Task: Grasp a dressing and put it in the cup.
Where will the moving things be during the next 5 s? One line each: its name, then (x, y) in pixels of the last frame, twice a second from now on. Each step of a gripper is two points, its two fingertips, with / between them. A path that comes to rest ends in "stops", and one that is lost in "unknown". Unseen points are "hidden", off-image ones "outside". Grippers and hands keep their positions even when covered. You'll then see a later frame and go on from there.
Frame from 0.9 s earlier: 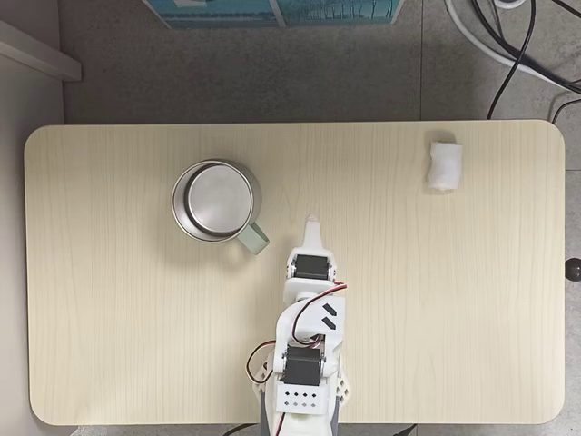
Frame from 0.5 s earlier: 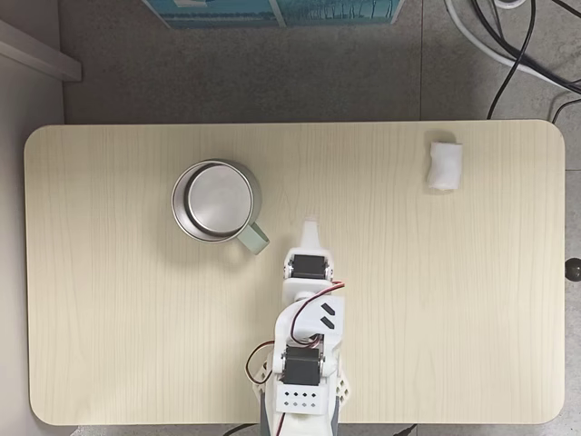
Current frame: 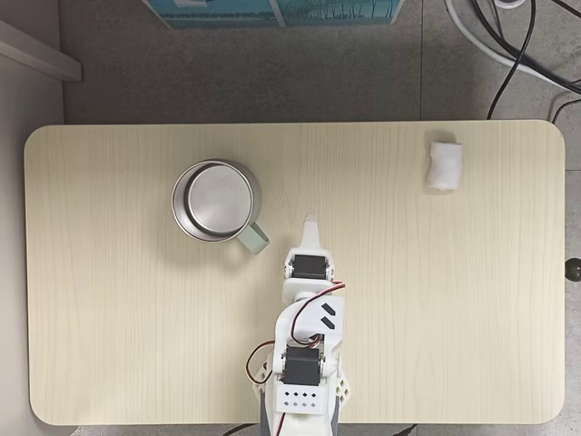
white robot gripper: (310, 216)/(310, 213) (312, 217)/(312, 215) (319, 219)/(319, 218) (363, 220)/(365, 219) (436, 204)/(442, 207) (443, 199)/(457, 205) (435, 182)/(460, 193) (438, 166)/(471, 180) (435, 172)/(467, 186) (433, 170)/(467, 183) (433, 166)/(466, 178)

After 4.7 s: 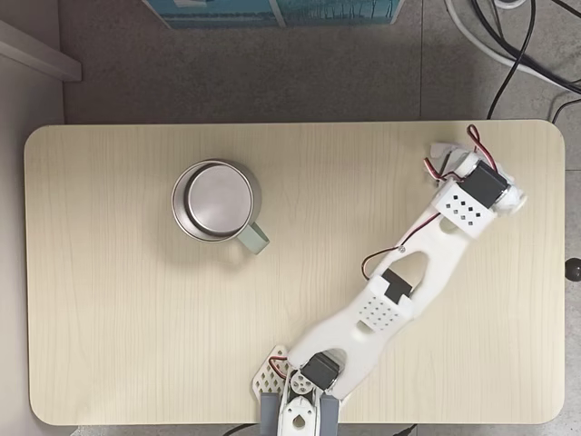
white gauze dressing roll: (445, 166) (445, 166) (445, 166) hidden hidden (410, 189) (324, 199) (233, 209) (227, 197) (224, 199) (224, 202)
white robot gripper: (433, 167)/(468, 181) (432, 165)/(465, 177) (438, 165)/(462, 174) (446, 167)/(460, 174) (438, 178)/(452, 185) (398, 193)/(413, 199) (312, 202)/(329, 207) (221, 210)/(239, 216) (214, 199)/(232, 206) (206, 198)/(229, 208) (187, 189)/(231, 213)

